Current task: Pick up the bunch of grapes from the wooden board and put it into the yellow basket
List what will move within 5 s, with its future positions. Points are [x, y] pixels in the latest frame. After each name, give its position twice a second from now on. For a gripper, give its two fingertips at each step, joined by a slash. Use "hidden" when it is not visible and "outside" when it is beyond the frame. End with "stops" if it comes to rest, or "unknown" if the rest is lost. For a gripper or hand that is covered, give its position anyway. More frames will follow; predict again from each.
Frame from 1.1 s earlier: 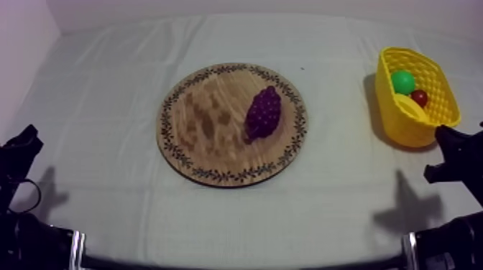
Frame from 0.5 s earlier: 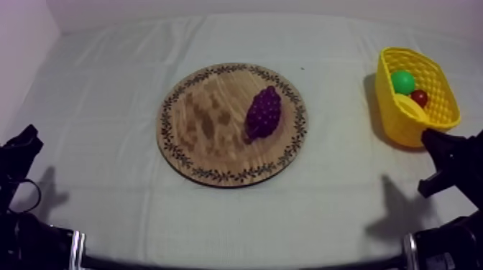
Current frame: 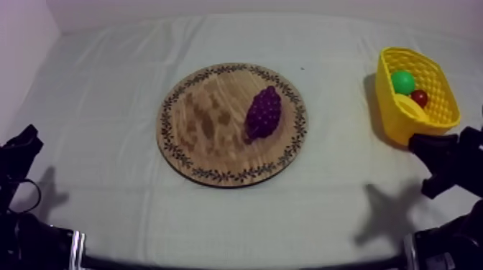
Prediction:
robot's right gripper: [417, 143]/[417, 143] [401, 109]/[401, 109] [340, 53]/[340, 53] [295, 38]/[295, 38] [289, 37]/[300, 37] [274, 53]/[321, 54] [263, 91]/[316, 87] [254, 107]/[305, 102] [250, 108]/[299, 105] [248, 116]/[295, 113] [251, 119]/[285, 115]

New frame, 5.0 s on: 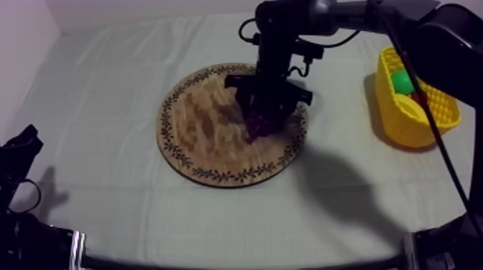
purple bunch of grapes: [264, 113] [274, 79] [305, 27] [359, 23] [424, 50] [431, 76] [425, 93] [421, 102] [417, 110] stops
robot's right gripper: [251, 119]/[285, 115] [256, 92]/[291, 88] [283, 24]/[319, 21] [339, 26]/[373, 20] [408, 53]/[438, 51] [424, 74]/[453, 74] [403, 88]/[440, 87] [416, 73]/[454, 72] [447, 57]/[460, 59] [443, 86]/[444, 86] [431, 135]/[432, 135]

